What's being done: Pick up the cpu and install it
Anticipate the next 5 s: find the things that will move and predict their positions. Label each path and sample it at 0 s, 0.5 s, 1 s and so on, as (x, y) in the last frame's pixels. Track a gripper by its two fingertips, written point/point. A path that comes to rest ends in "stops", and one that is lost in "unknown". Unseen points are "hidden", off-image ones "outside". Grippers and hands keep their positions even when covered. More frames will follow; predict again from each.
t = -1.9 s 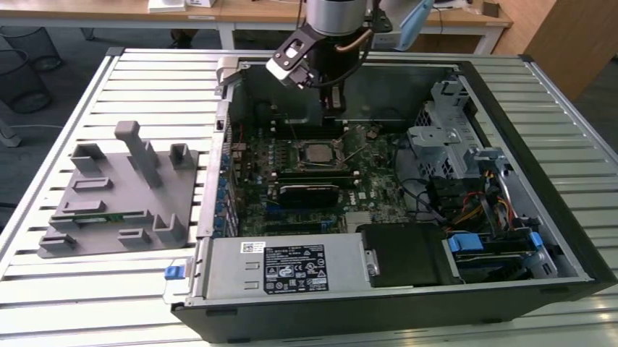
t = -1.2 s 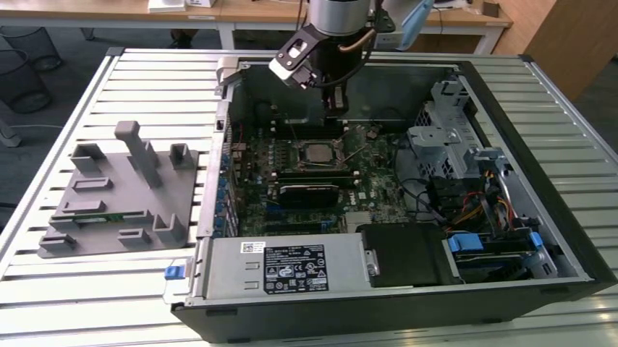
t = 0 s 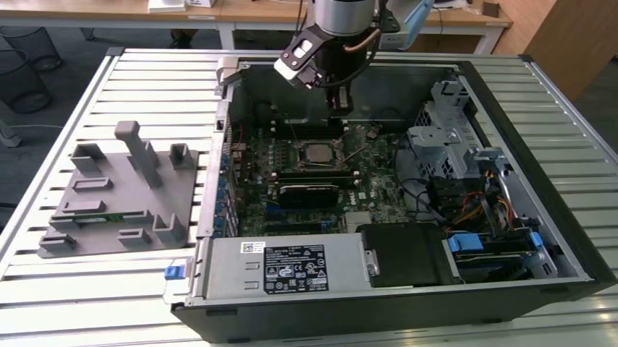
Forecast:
gripper: (333, 130)/(333, 130) (335, 130)/(335, 130) (337, 130)/(337, 130) (339, 130)/(339, 130) (344, 131)/(344, 131) (347, 132)/(347, 132) (351, 133)/(351, 133) (353, 134)/(353, 134) (355, 134)/(354, 134) stops

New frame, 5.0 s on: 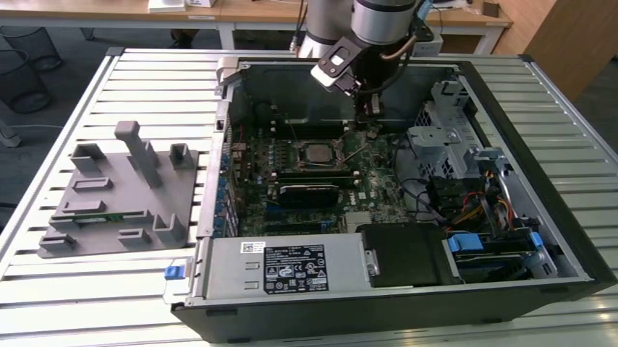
gripper: (358, 135)/(358, 135) (362, 135)/(362, 135) (365, 136)/(365, 136) (367, 136)/(367, 136) (370, 137)/(370, 136) (372, 137)/(372, 137) (372, 139)/(372, 138) (373, 140)/(373, 140) stops

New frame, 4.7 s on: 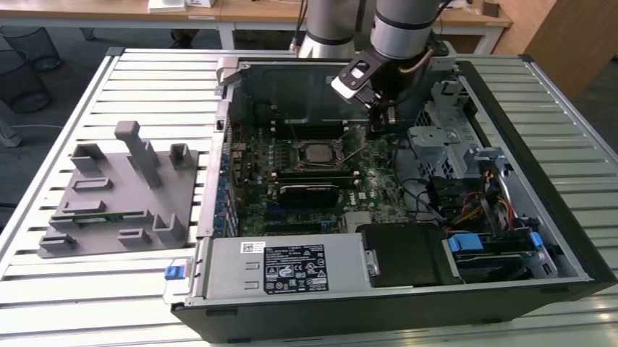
gripper: (371, 143)/(371, 142) (369, 143)/(369, 142) (367, 143)/(367, 143) (366, 143)/(366, 143) (366, 143)/(366, 143) (365, 143)/(365, 143) (362, 143)/(362, 143) (359, 143)/(359, 143) (357, 143)/(357, 143) stops

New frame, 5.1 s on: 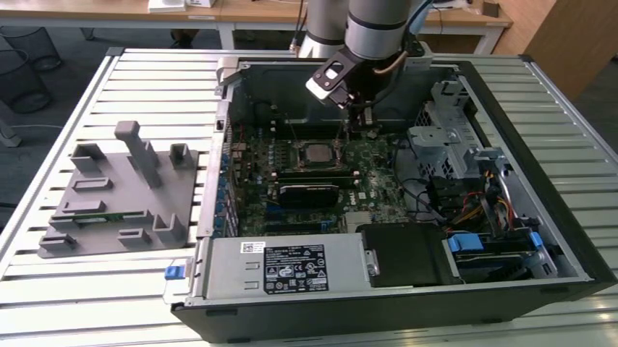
metal CPU socket retention bracket: (342, 141) (341, 141) (339, 141) (338, 141) (337, 141) (335, 141) (332, 142) stops
gripper: (352, 143)/(352, 143) (350, 143)/(350, 143) (347, 143)/(347, 143) (345, 144)/(345, 143) (342, 144)/(342, 143) (340, 144)/(339, 144) (336, 144)/(336, 144) (334, 145)/(334, 145) (332, 145)/(332, 145) (330, 146)/(330, 146) (325, 146)/(325, 146)

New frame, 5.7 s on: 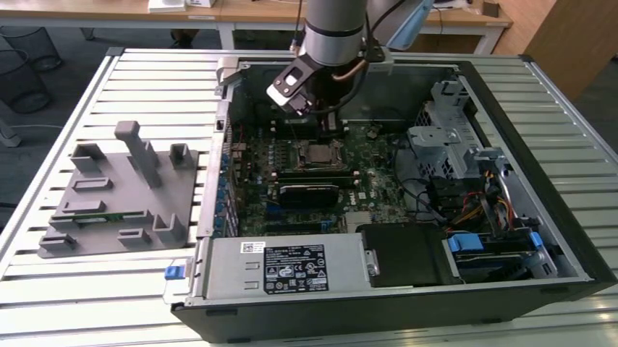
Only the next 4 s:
gripper: (321, 148)/(321, 148) (318, 150)/(318, 150) (314, 151)/(314, 151) (313, 152)/(313, 152) (313, 152)/(313, 152) (313, 153)/(313, 152) (311, 153)/(311, 153) stops

